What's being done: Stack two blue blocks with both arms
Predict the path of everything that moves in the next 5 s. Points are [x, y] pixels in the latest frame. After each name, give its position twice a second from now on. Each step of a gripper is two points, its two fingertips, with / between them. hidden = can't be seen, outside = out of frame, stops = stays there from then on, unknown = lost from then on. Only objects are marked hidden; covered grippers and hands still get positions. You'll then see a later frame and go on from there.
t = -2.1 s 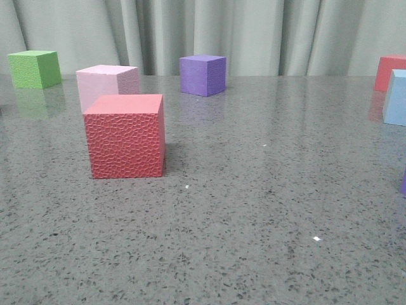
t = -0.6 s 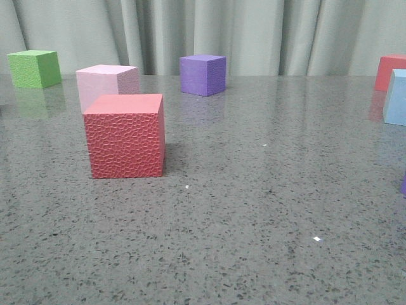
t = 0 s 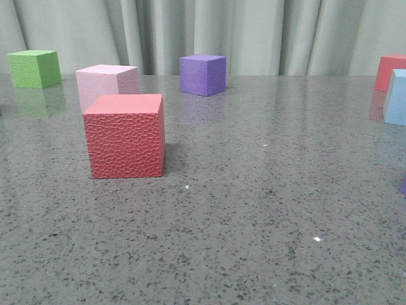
light blue block: [405, 97] [405, 97] [405, 97] [405, 97] [405, 97] [405, 97] [405, 97] [405, 97] [405, 93] [392, 68] [317, 34]
robot's right gripper: outside outside outside outside outside outside [399, 59]/outside [385, 81]/outside [390, 85]/outside [386, 51]/outside [293, 17]/[333, 21]

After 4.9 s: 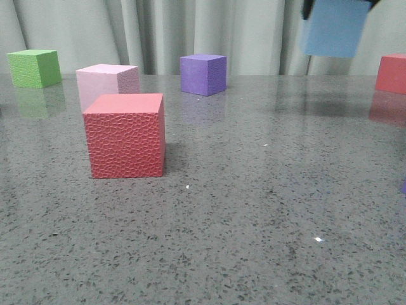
light blue block: [334, 28] [266, 59] [240, 82] [240, 90] [239, 94] stops
robot's right gripper: [309, 15]/[350, 18] [228, 46]/[264, 51] [219, 66]/[255, 70] [218, 82]/[254, 85] [215, 86]/[258, 89] [214, 58]/[259, 62] outside outside outside outside outside

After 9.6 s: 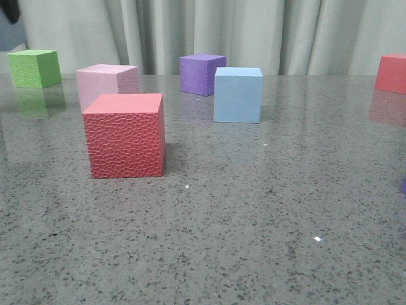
light blue block: [0, 26] hidden hidden hidden hidden [228, 13] [233, 18] [235, 17] [238, 18] [235, 28] [236, 37]
robot's left gripper: outside outside outside outside outside outside outside outside outside outside [215, 2]/outside

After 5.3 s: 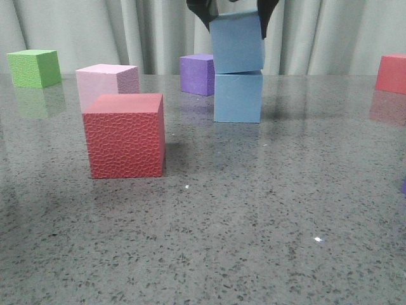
robot's left gripper: [219, 15]/[250, 10] [219, 15]/[251, 9] [218, 13]/[249, 9] [216, 14]/[250, 9] [213, 15]/[256, 8] outside outside outside outside outside outside

